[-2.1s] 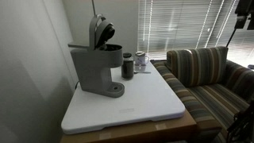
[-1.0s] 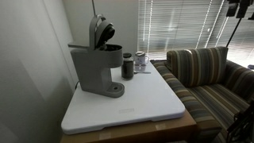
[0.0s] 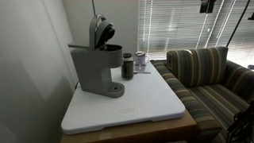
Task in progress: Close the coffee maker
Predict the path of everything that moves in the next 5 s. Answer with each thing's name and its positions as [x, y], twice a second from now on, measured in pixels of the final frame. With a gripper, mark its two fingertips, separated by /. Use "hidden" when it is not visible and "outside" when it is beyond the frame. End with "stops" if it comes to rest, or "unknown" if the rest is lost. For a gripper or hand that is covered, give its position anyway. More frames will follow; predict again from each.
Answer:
gripper: [208, 14]/[203, 13] outside outside outside outside outside outside outside outside [101, 5]/[94, 5] [97, 7]/[95, 7]

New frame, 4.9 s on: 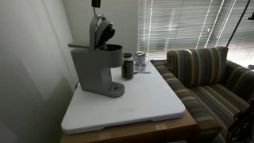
gripper: [98, 7]/[95, 7] [96, 9]/[96, 9] [98, 14]/[97, 14] [104, 16]/[104, 16] [109, 17]/[109, 17] [104, 5]/[104, 5] outside [96, 9]/[95, 9] [97, 15]/[97, 15] [102, 17]/[102, 17] [112, 21]/[112, 21]

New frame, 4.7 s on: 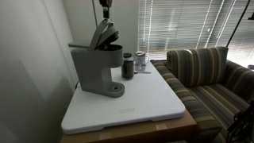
gray coffee maker: [97, 63] [97, 64] [97, 64] [97, 64] [96, 64] [93, 65] [92, 65] [91, 66] [90, 66] [89, 67] [88, 66]
gripper: [107, 19]/[107, 19] [113, 21]/[113, 21] [113, 21]/[113, 21] [113, 21]/[113, 21] [115, 24]/[115, 24] [118, 35]/[118, 35] [119, 38]/[119, 38] [117, 43]/[117, 43] [114, 48]/[114, 48] [112, 48]/[112, 48] [108, 43]/[108, 43]

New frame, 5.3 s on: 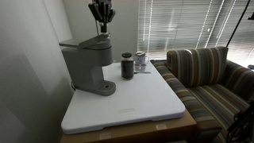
gripper: [104, 33]/[103, 33] [100, 32]/[100, 32] [101, 36]/[101, 36] [103, 39]/[102, 39] [105, 45]/[105, 45] stops

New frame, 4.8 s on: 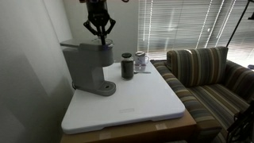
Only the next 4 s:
gripper: [104, 45]/[104, 45] [104, 45]/[104, 45] [104, 44]/[104, 44] [105, 44]/[105, 44] [107, 43]/[107, 43] [108, 42]/[108, 42] [106, 41]/[106, 41] [111, 32]/[111, 32] [125, 26]/[119, 24]

